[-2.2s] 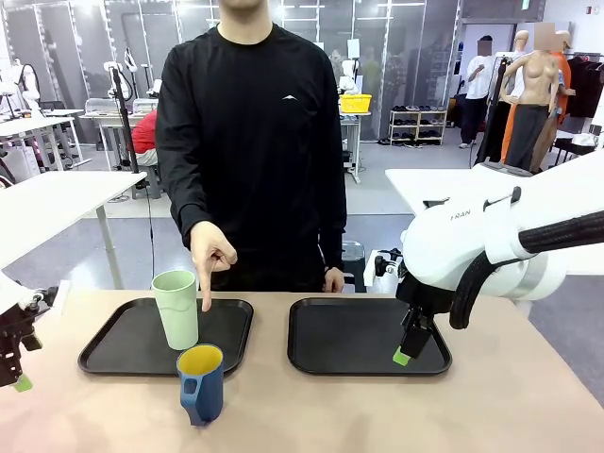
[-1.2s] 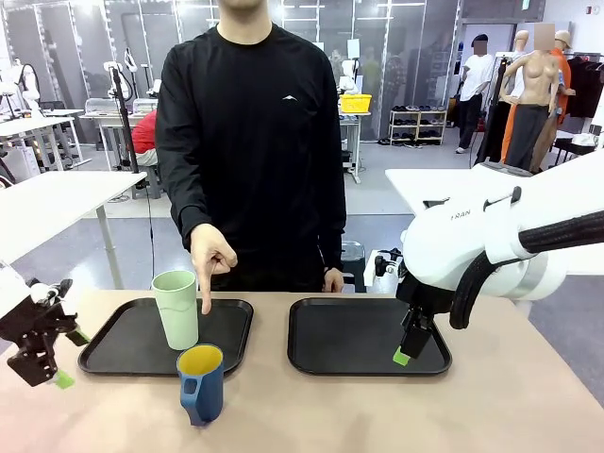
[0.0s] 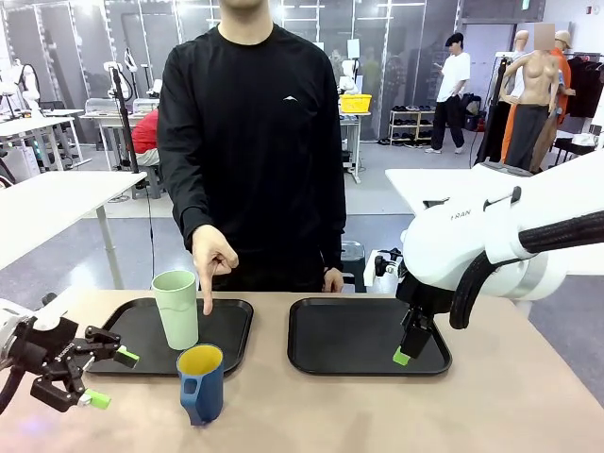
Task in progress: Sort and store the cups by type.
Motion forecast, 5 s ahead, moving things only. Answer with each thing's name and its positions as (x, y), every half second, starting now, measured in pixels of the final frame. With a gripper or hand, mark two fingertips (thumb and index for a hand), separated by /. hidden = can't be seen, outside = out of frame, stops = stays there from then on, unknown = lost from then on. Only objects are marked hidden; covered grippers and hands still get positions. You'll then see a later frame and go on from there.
hand on the left: (228, 271)/(208, 313) (228, 271)/(208, 313) (229, 271)/(208, 313) (231, 271)/(210, 314) (231, 272)/(210, 314) (231, 271)/(210, 313) (231, 271)/(210, 313) (232, 271)/(211, 314) (232, 272)/(211, 314) (240, 251)/(227, 261) outside
robot's left gripper: (110, 404)/(136, 364) (110, 404)/(136, 365) (138, 404)/(158, 367) (166, 405)/(182, 366) (181, 404)/(195, 365) (189, 404)/(202, 366) (198, 402)/(210, 364) (204, 405)/(216, 367) (213, 400)/(222, 373) (217, 393)/(222, 381) (209, 396)/(220, 367)

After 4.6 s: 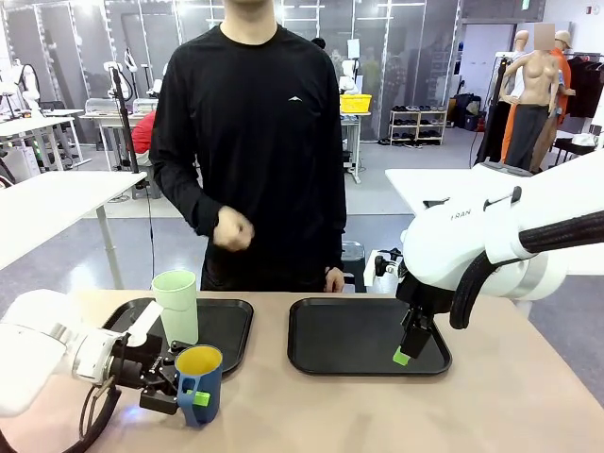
blue mug with yellow interior: (198, 385) (194, 378) (195, 378) (197, 379) (231, 372) (280, 350) (308, 329) (311, 323) (320, 318) (329, 312) (337, 314)
hand on the right: (328, 291)/(337, 293) (331, 292)/(340, 297) (333, 294)/(343, 298) (336, 295)/(346, 300) stops
robot's left gripper: (216, 394)/(221, 379) (208, 394)/(219, 365) (202, 392)/(214, 362) (202, 393)/(214, 363) (241, 396)/(249, 366) (302, 338)/(295, 315) (332, 326)/(320, 306) (332, 328)/(320, 309) (331, 324)/(319, 306) (348, 317)/(335, 300) (358, 314)/(343, 297)

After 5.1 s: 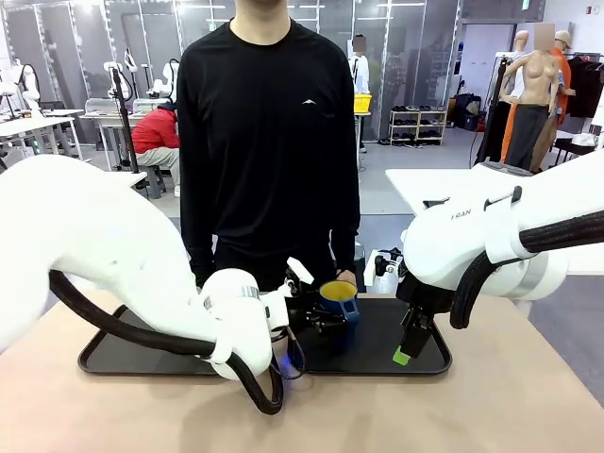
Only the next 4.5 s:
hand on the right: (339, 293)/(349, 297) (338, 293)/(348, 297) (337, 293)/(347, 297) (336, 292)/(347, 297) (335, 292)/(345, 296) (332, 291)/(342, 295) (330, 291)/(340, 295) (328, 291)/(338, 295) (324, 294)/(335, 298) (322, 295)/(332, 300)
robot's left gripper: (359, 316)/(344, 299) (356, 315)/(341, 298) (358, 320)/(343, 303) (359, 327)/(341, 304) (353, 329)/(335, 305) (345, 324)/(327, 301) (338, 332)/(320, 308) (325, 335)/(307, 311) (311, 344)/(293, 318) (309, 346)/(291, 320)

